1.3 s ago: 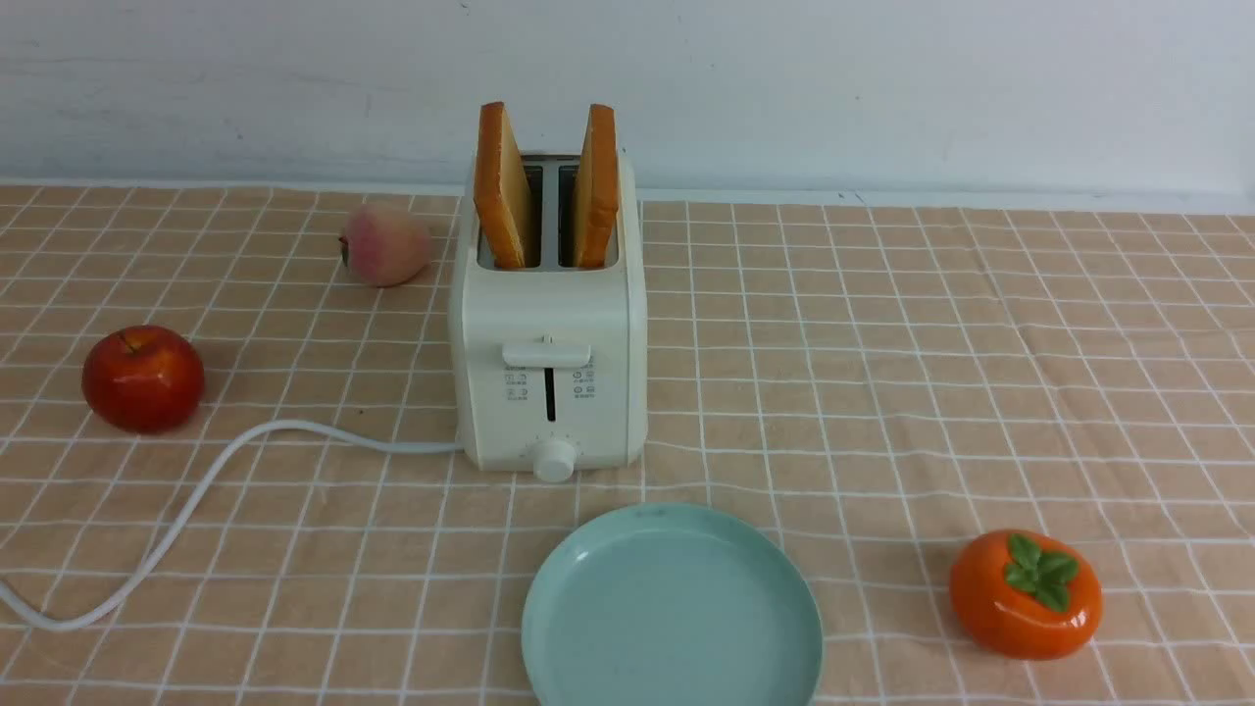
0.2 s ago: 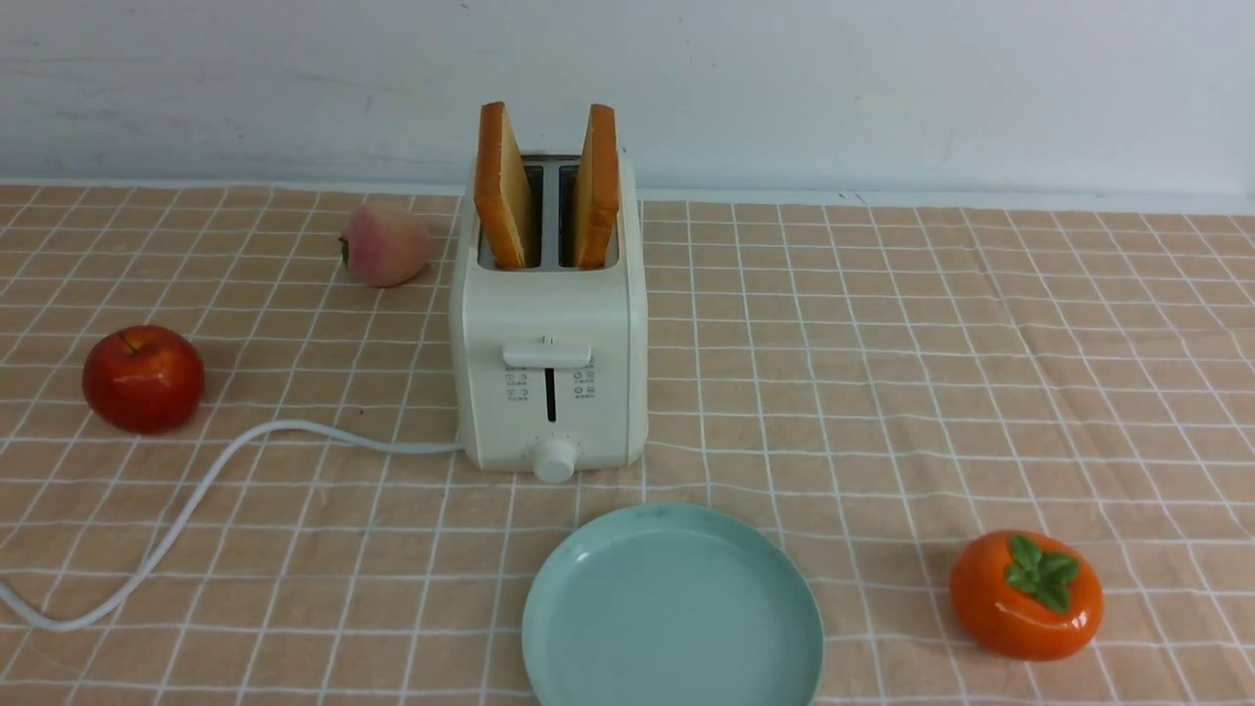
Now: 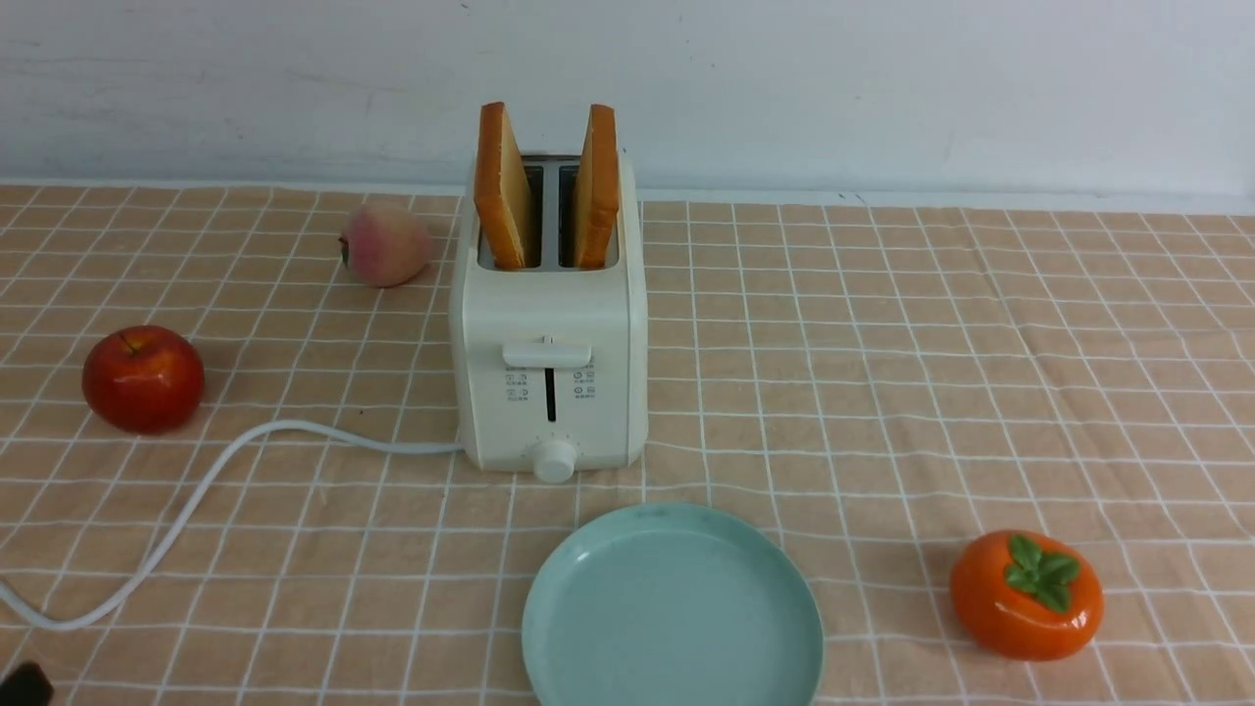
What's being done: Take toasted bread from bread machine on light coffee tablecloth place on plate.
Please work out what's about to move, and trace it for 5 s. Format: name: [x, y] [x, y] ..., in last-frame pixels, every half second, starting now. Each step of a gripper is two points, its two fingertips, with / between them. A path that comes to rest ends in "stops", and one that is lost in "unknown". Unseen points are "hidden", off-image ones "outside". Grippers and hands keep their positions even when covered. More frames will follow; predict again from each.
toasted bread slice: [596, 198] [596, 198] [596, 198] [596, 198] [596, 198] [596, 198] [625, 289] [672, 440] [708, 566] [696, 590] [685, 615]
robot's left gripper: outside/[31, 702] outside outside [113, 434]/[168, 412] [198, 562]/[252, 541] [238, 567]/[291, 550] [252, 566]/[305, 550] [261, 544]/[314, 527] [265, 530]/[317, 513] [266, 525]/[318, 508] [327, 354]/[380, 333]
robot's right gripper: outside outside outside [1236, 118]/outside [672, 174]/[706, 177] [566, 175]/[634, 175] [603, 117]/[624, 115] outside [704, 553]/[723, 559] [640, 563]/[717, 576] [921, 416]/[1013, 386]

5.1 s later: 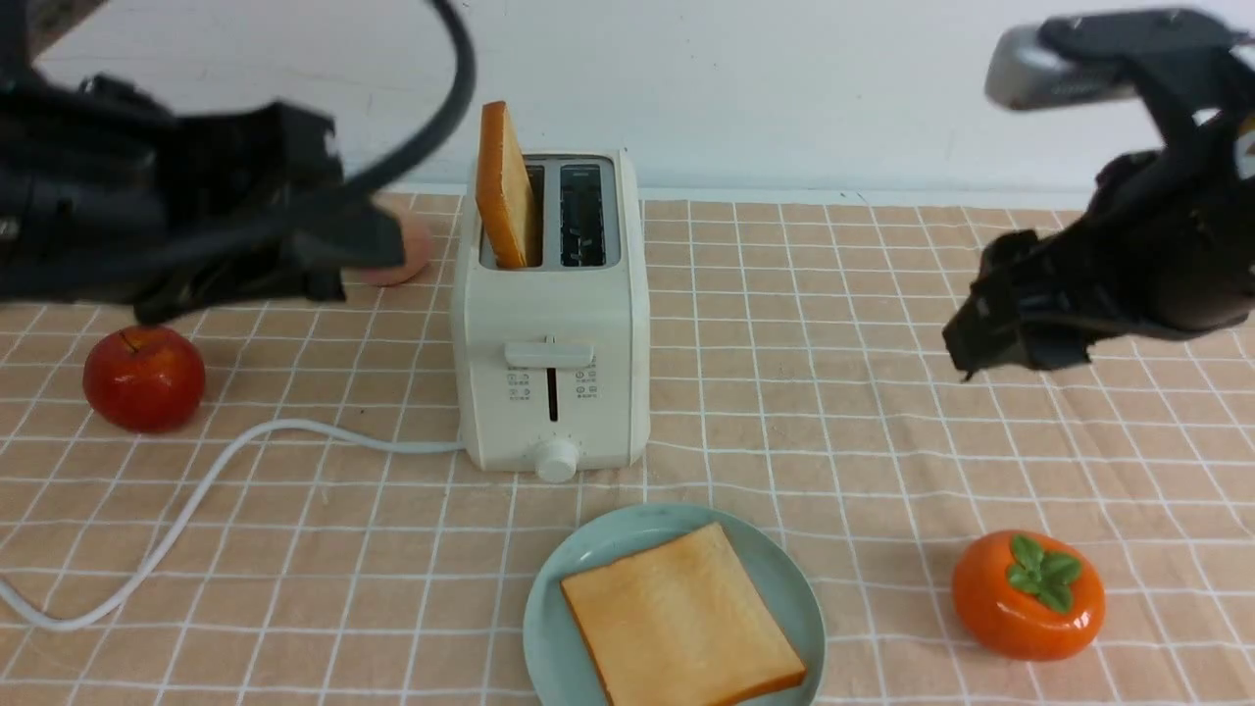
toasted bread slice: [504, 196] [477, 137] [449, 78] [471, 112] [690, 518] [648, 573] [629, 596] [622, 604] stops
robot's left gripper: [340, 277]/[400, 252] [405, 130]/[493, 116] [490, 194]/[522, 190] outside [644, 496]/[660, 487] [614, 571]/[673, 539] [337, 508]/[404, 503] [316, 547]/[316, 547] outside outside outside
robot's right gripper: [947, 358]/[1045, 330] [863, 361]/[961, 325] [889, 403]/[986, 360] [914, 396]/[1011, 348] [926, 384]/[1024, 333] [921, 373]/[1020, 323] [1003, 359]/[1091, 316] outside outside outside outside

